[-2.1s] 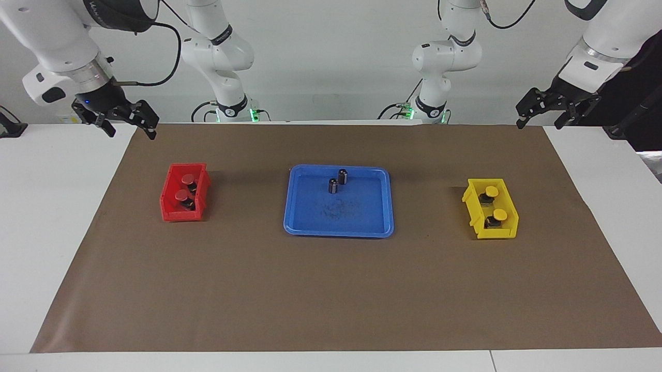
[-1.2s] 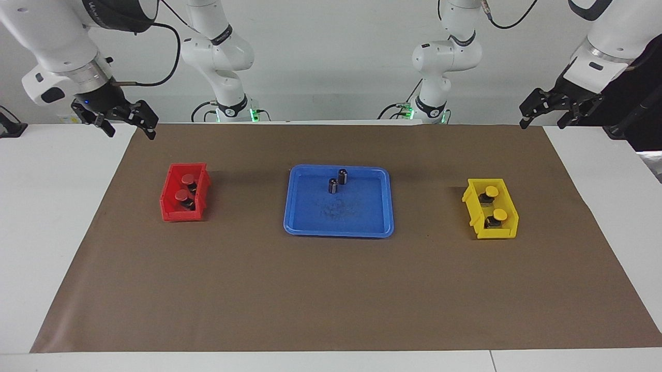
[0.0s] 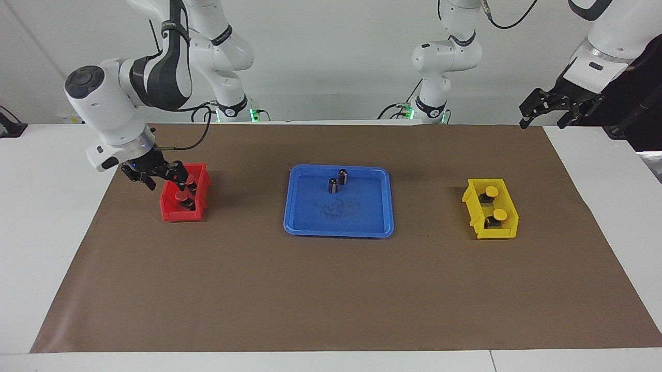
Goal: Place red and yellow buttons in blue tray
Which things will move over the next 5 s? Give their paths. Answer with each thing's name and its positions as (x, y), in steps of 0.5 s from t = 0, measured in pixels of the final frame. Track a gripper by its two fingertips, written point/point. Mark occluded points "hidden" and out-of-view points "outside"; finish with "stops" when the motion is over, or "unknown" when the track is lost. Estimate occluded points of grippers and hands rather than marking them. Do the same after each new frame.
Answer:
red button: (185, 199) (185, 199) (185, 199) (185, 199) (185, 199) (184, 199) (174, 193) (214, 192) (285, 206) (326, 215) (330, 214)
robot's left gripper: (525, 126)/(560, 125) (525, 126)/(560, 125) (525, 126)/(560, 125) (525, 126)/(560, 125) (525, 126)/(560, 125) (525, 126)/(560, 125) (525, 126)/(560, 125) (525, 126)/(560, 125) (535, 124)/(569, 122) (527, 149)/(558, 147) (513, 187)/(536, 184)
robot's right gripper: (154, 188)/(182, 189) (161, 193)/(184, 195) (165, 195)/(188, 196) (168, 197)/(191, 196) (169, 197)/(192, 196) (174, 198)/(191, 197) (165, 192)/(178, 191) (187, 184)/(202, 184) (298, 205)/(312, 207) (319, 212)/(331, 215) (321, 211)/(334, 213)

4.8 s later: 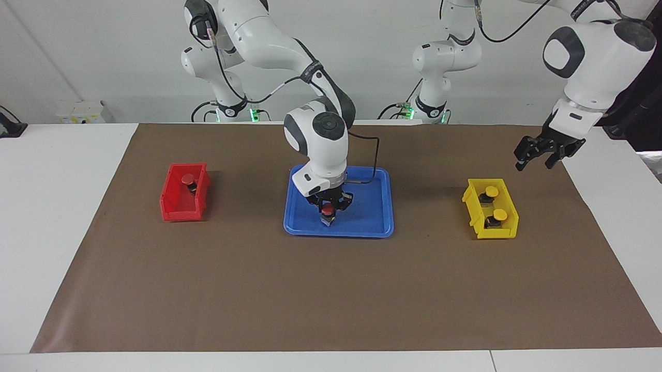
yellow button: (496, 218) (496, 218) (496, 218) (497, 218) (499, 216) (512, 191) (446, 200) (370, 212) (360, 213) stops
robot's left gripper: (521, 169)/(548, 166) (504, 200)/(527, 198) (496, 215)/(517, 213) (491, 216)/(511, 214) (495, 216)/(506, 215) (511, 183)/(525, 181) (398, 201)/(410, 198) (362, 209)/(374, 207) (353, 210)/(365, 207) (349, 207)/(374, 202) (395, 199)/(422, 189)
robot's right gripper: (321, 211)/(333, 214) (325, 210)/(337, 213) (318, 206)/(341, 211) (226, 188)/(253, 190) (176, 173)/(200, 174) (172, 176)/(194, 175) (172, 178)/(192, 177) stops

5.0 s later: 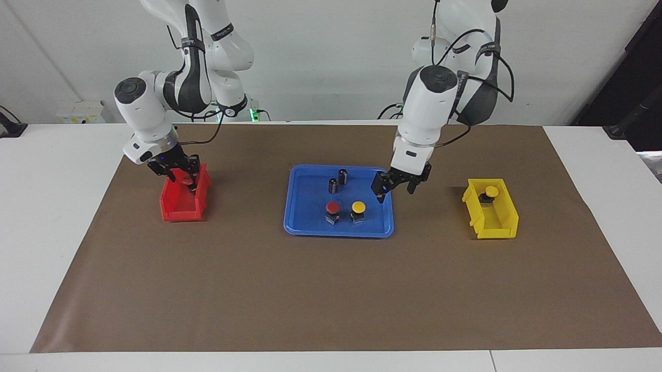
red button: (190, 184) (189, 184) (188, 181) (193, 172) (281, 196) (303, 211) stops
yellow button: (488, 195) (488, 195) (488, 195) (488, 195) (488, 195) (488, 195) (488, 195) (489, 196) (495, 189) (479, 177) (406, 197)
robot's left gripper: (390, 200)/(417, 191) (493, 166)/(525, 162) (516, 162)/(550, 161) (518, 167)/(551, 167) (500, 182)/(524, 181) (488, 189)/(507, 189) (485, 192)/(504, 191) (484, 194)/(501, 193) (489, 191)/(501, 191) (479, 170)/(493, 169) (398, 197)/(411, 195)
robot's right gripper: (175, 181)/(194, 179) (178, 183)/(193, 182) (176, 179)/(189, 178) (180, 169)/(195, 168) (269, 191)/(283, 193) (294, 208)/(307, 210) (297, 205)/(310, 208) (282, 203)/(310, 210) (180, 174)/(214, 182) (112, 134)/(148, 139) (120, 135)/(157, 138)

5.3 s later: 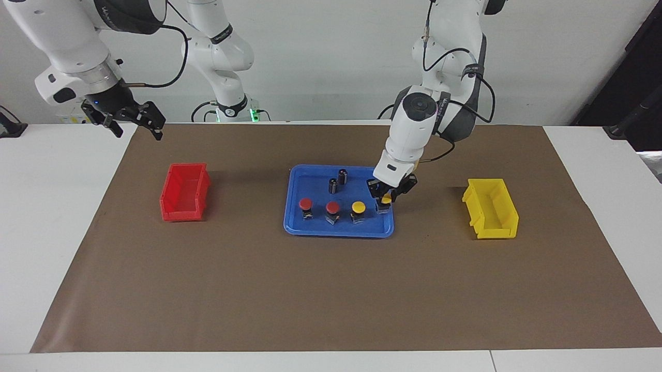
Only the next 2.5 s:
robot's left gripper: (379, 203)/(391, 201) (377, 211)/(389, 209) (372, 212)/(393, 208) (384, 201)/(412, 195) (444, 177)/(476, 174) (495, 147)/(528, 146)

